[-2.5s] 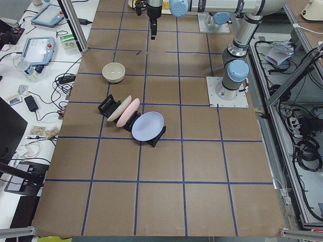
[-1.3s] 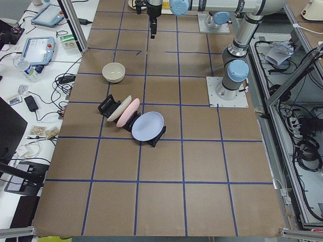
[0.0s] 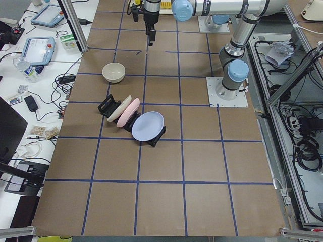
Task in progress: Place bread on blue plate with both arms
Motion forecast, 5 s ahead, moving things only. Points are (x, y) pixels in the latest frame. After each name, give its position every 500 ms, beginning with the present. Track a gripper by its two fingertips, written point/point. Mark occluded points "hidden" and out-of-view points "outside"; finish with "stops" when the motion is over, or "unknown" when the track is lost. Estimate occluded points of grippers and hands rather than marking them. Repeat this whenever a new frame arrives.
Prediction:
blue plate: (148, 126) (148, 126) (148, 126) (148, 126) (148, 126) (148, 126) (148, 126) (150, 124) (159, 116) (165, 100) (149, 69)
left gripper: (150, 46)/(153, 42) (153, 70)/(157, 65) (156, 93)/(162, 89) (158, 115)/(163, 110) (159, 130)/(164, 125) (159, 134)/(164, 129) (161, 134)/(165, 130) (165, 129)/(167, 127) (171, 121)/(174, 118) (174, 104)/(177, 102) (155, 76)/(158, 74)

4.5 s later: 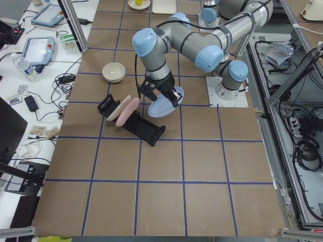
blue plate: (166, 102) (150, 72) (139, 50) (140, 47) (144, 49) stops
yellow ridged bread: hidden hidden hidden hidden (146, 1) hidden hidden hidden (146, 45) stops
left gripper: (176, 106)/(178, 104) (157, 78)/(159, 76) (145, 57)/(147, 56) (149, 54)/(151, 53) (152, 54)/(154, 52) (147, 47)/(151, 45) (145, 42)/(149, 38) (149, 39)/(150, 36) stops
right gripper: outside outside outside outside (147, 3)/(147, 0) outside outside outside (145, 46)/(145, 42) outside outside

